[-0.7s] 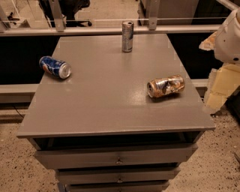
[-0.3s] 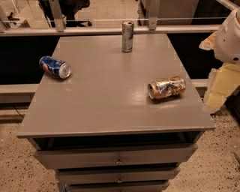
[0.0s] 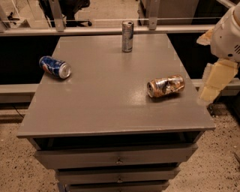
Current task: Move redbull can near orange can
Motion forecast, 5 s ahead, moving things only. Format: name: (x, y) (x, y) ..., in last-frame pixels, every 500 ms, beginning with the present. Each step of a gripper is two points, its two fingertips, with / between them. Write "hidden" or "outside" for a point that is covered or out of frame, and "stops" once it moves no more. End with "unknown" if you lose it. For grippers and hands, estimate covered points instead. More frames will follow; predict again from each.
silver Red Bull can: (127, 36) (127, 36) (127, 36) (127, 36) (127, 36) (127, 36) (127, 36) (128, 36) (129, 36) (132, 37) (139, 42)
robot gripper: (201, 103)/(198, 41) (181, 80)/(188, 28) (160, 63)/(175, 20) (143, 53)/(162, 18) (129, 46)/(151, 18) (119, 40)/(141, 19) (117, 38)/(136, 21) (118, 36)/(132, 23) (121, 33)/(126, 28) (124, 34)/(129, 29) (133, 40)/(137, 33)

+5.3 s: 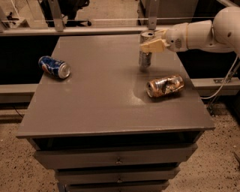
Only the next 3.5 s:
silver Red Bull can: (146, 49) (157, 54) (166, 58) (165, 62) (164, 65) stops
robot gripper: (141, 48)/(144, 40) (151, 53)/(154, 44) (159, 57)/(163, 47) (158, 62)/(162, 52) (157, 66)/(160, 56) (157, 69)/(162, 55) (159, 76)/(168, 48) (187, 80)/(191, 45)

